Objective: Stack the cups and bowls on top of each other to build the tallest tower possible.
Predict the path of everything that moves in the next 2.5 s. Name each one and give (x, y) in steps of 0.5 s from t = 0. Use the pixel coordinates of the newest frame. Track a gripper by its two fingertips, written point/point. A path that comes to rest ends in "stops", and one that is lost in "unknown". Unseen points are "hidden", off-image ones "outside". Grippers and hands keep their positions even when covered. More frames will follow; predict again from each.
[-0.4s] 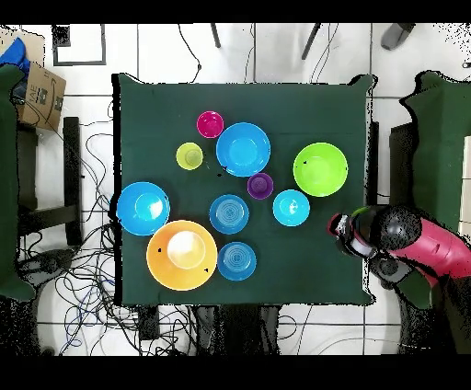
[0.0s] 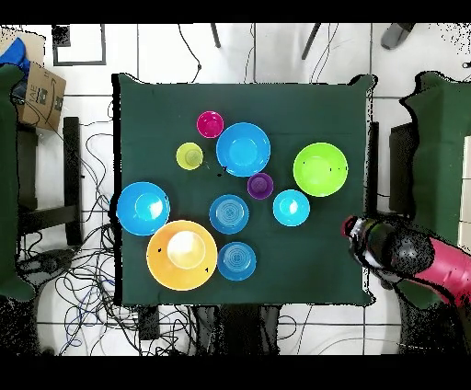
red cup: (353, 227) (347, 233) (324, 237) (305, 239) (281, 242) (263, 244)
gripper: (349, 223)/(362, 230) (345, 223)/(359, 228) (318, 226)/(333, 228) (298, 226)/(313, 226) (277, 225)/(292, 225) (247, 231)/(263, 228)

